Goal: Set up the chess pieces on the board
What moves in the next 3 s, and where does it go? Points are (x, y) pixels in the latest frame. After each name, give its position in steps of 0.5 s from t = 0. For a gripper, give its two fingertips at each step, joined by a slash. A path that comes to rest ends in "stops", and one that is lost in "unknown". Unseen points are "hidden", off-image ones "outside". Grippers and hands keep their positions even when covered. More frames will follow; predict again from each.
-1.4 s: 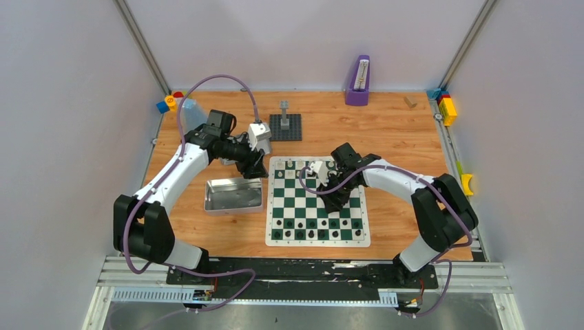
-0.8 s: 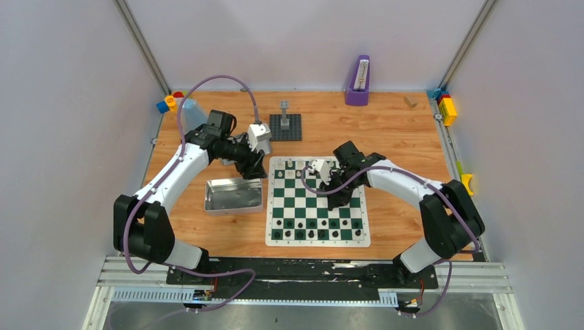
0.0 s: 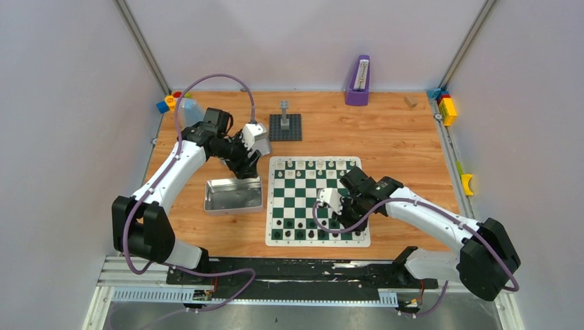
robot's left gripper: (248, 162)/(257, 176) (247, 160)/(258, 177) (247, 160)/(258, 177) (247, 160)/(258, 177) (235, 149)/(250, 168) (209, 138)/(232, 152) (173, 137)/(205, 144)
robot's right gripper: (348, 231)/(348, 230) (345, 232)/(345, 231) (346, 234)/(346, 233) (345, 239)/(347, 226) (340, 213)/(349, 190) (375, 148)/(397, 138) (389, 156)/(413, 152)

